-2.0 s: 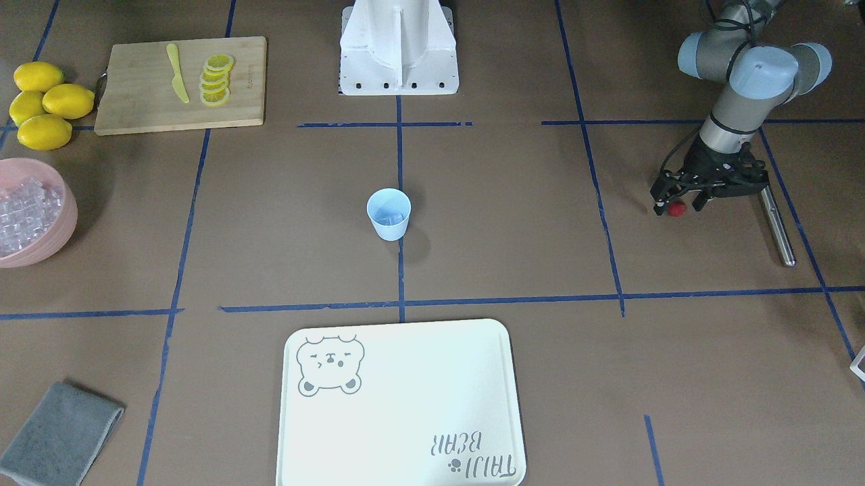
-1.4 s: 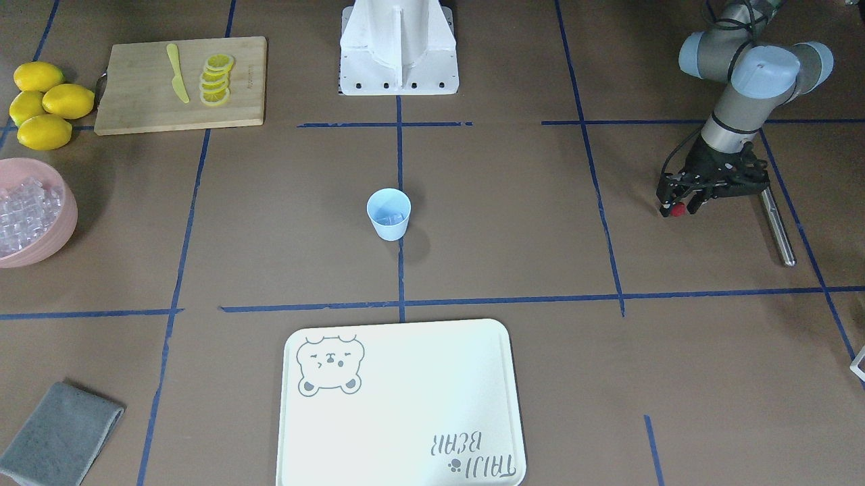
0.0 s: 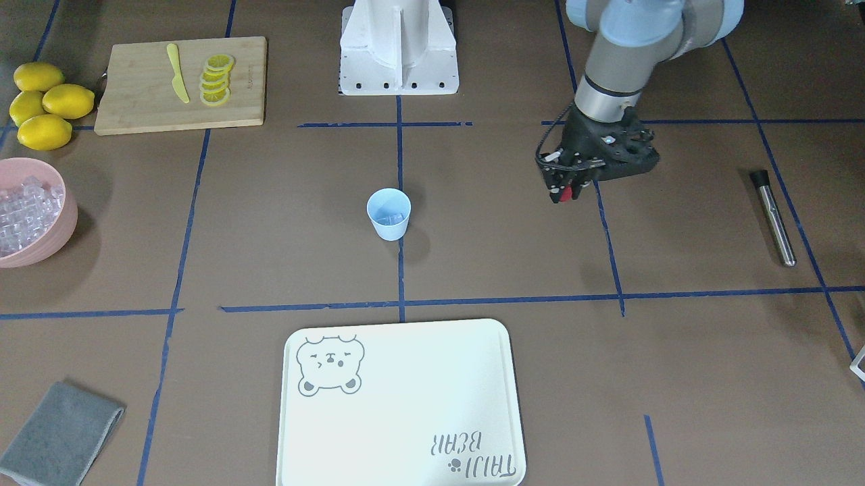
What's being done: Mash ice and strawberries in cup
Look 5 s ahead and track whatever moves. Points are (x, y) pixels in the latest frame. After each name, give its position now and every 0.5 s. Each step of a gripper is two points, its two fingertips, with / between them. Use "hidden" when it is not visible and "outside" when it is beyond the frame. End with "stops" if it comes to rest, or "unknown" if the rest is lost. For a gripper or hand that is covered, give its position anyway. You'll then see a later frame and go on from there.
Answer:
red strawberry: (566, 193) (483, 198) (420, 200) (402, 197) (395, 199) (395, 205) stops
robot's left gripper: (571, 198)/(556, 201) (474, 197)/(458, 201) (420, 203)/(404, 207) (406, 198)/(390, 201) (399, 199)/(383, 202) (411, 193)/(371, 201) (429, 192)/(380, 199) (510, 193)/(460, 198) (621, 199)/(567, 199) (751, 204)/(694, 202) (810, 210)/(757, 207)

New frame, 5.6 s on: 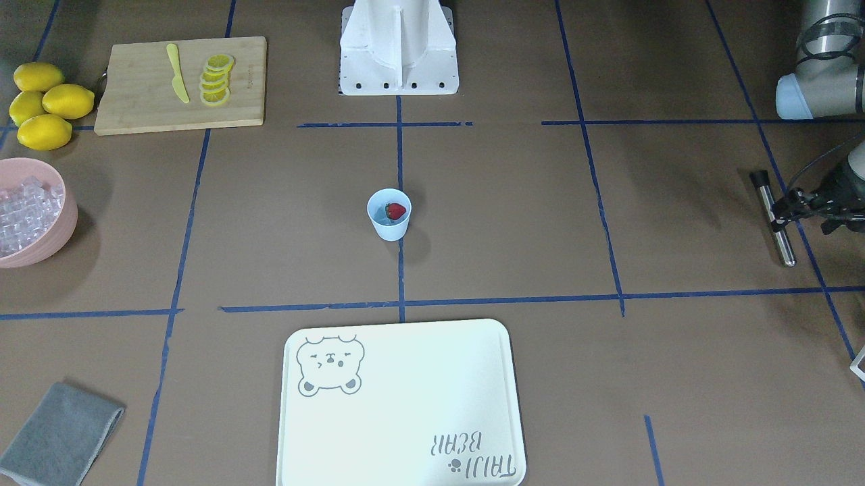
steel muddler with black tip: (773, 217) (773, 217) (773, 217) (773, 217) (773, 217) (772, 218) (769, 218) (760, 225) (721, 230) (647, 215) (573, 179)
robot's left gripper: (820, 232)/(774, 230) (819, 237)/(776, 239) (806, 236)/(764, 238) (801, 235)/(759, 236) (801, 234)/(761, 236) (792, 237)/(764, 238) (781, 240)/(768, 240) (769, 246)/(754, 243) (738, 255)/(720, 248) (647, 235)/(630, 222) (567, 190)/(553, 174)

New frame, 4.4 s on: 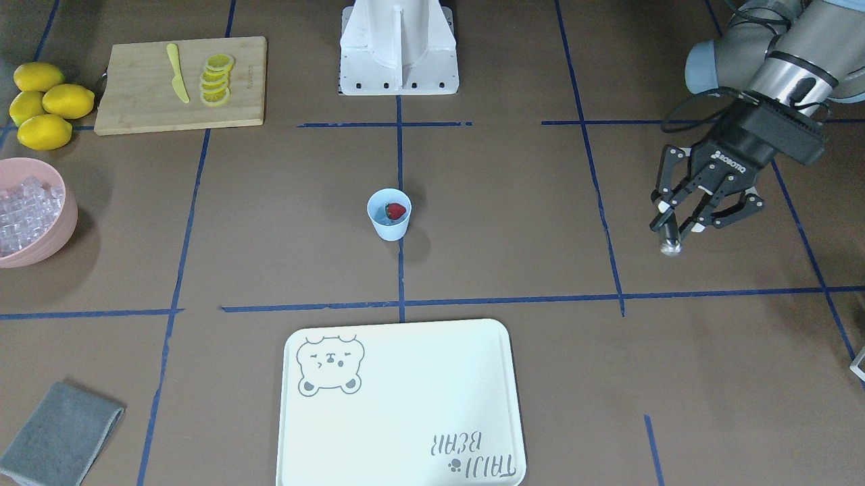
steel muddler with black tip: (666, 225) (596, 187) (500, 160) (456, 160) (431, 168) (409, 175) (400, 179) (391, 183) (390, 189) (389, 194) (389, 197)
robot's left gripper: (669, 243)/(651, 232) (599, 203)/(583, 187) (489, 165)/(477, 148) (443, 169)/(432, 152) (420, 176)/(408, 160) (407, 181)/(395, 166) (397, 185)/(384, 171) (390, 187)/(377, 174) (389, 190)/(376, 177) (387, 196)/(374, 184) (387, 201)/(374, 189)

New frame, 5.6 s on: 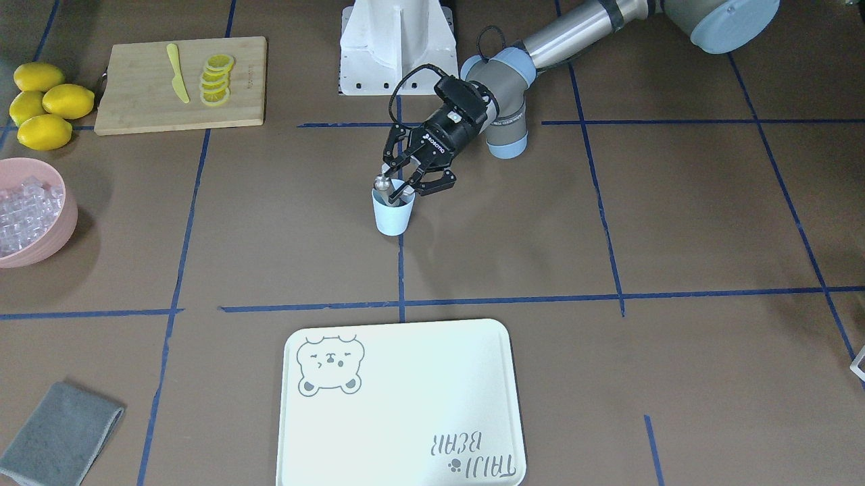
steel muddler with black tip: (388, 201) (398, 192) (409, 182) (419, 172) (520, 192) (623, 210) (695, 206) (729, 197) (763, 189) (771, 191) (774, 195)
robot's left gripper: (386, 200)/(373, 188) (380, 194)/(367, 181) (375, 178)/(361, 163) (414, 179)/(399, 162) (516, 211)/(502, 195) (636, 237)/(625, 226) (706, 234)/(697, 231) (746, 220)/(736, 219) (776, 212)/(764, 213) (774, 217)/(760, 218) (780, 220)/(766, 220)

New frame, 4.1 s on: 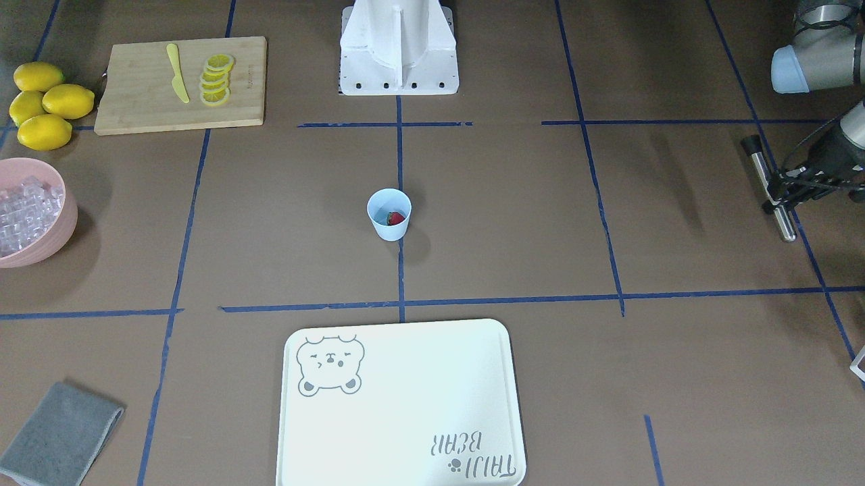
steel muddler with black tip: (769, 188) (772, 192) (774, 196) (775, 202) (772, 209) stops
robot's left gripper: (778, 212)/(765, 212) (774, 218)/(760, 218) (782, 220)/(768, 221) (788, 222)/(773, 223) (816, 226)/(778, 228) (814, 222)/(765, 224) (845, 210)/(793, 206) outside/(857, 181) outside outside outside

